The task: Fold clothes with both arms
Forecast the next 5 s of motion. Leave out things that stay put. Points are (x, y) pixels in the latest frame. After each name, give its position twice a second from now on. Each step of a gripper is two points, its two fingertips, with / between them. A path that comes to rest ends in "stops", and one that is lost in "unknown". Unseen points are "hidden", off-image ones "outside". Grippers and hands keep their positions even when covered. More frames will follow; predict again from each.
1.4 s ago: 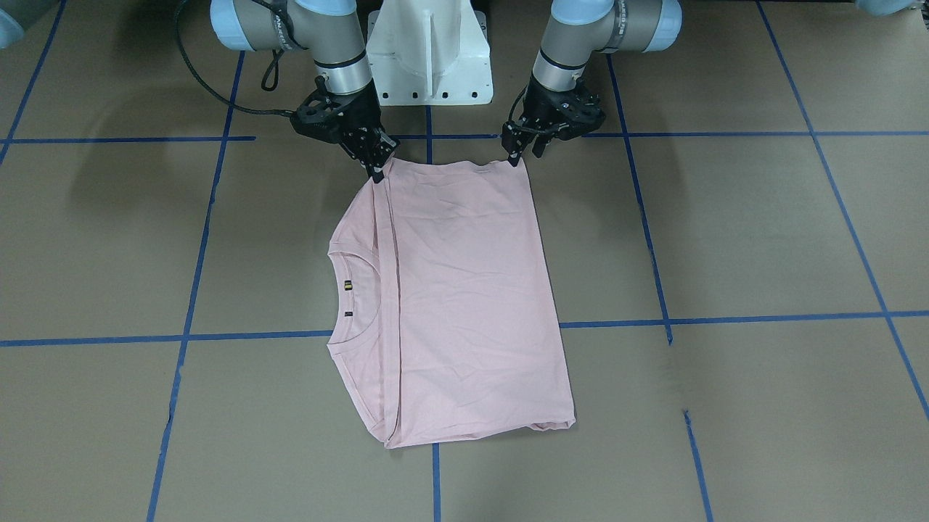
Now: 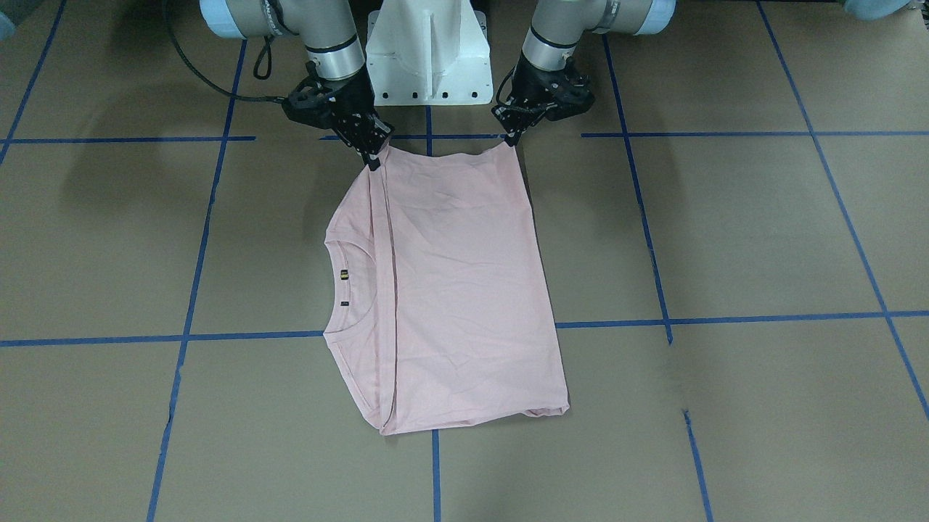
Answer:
pink t-shirt: (443, 291) (434, 291) (427, 292) (429, 300) (430, 307) (431, 312) stops
robot's left gripper: (510, 146)/(509, 146) (501, 119)/(501, 119) (511, 223)/(511, 223) (527, 268)/(526, 268) (539, 298)/(538, 298) (576, 393)/(558, 397) (659, 376)/(606, 376) (921, 345)/(855, 325) outside outside outside
robot's right gripper: (375, 170)/(373, 170) (357, 146)/(356, 145) (354, 242)/(353, 241) (357, 288)/(355, 287) (359, 322)/(357, 321) (355, 424)/(328, 407) (265, 439)/(217, 416) outside outside outside outside

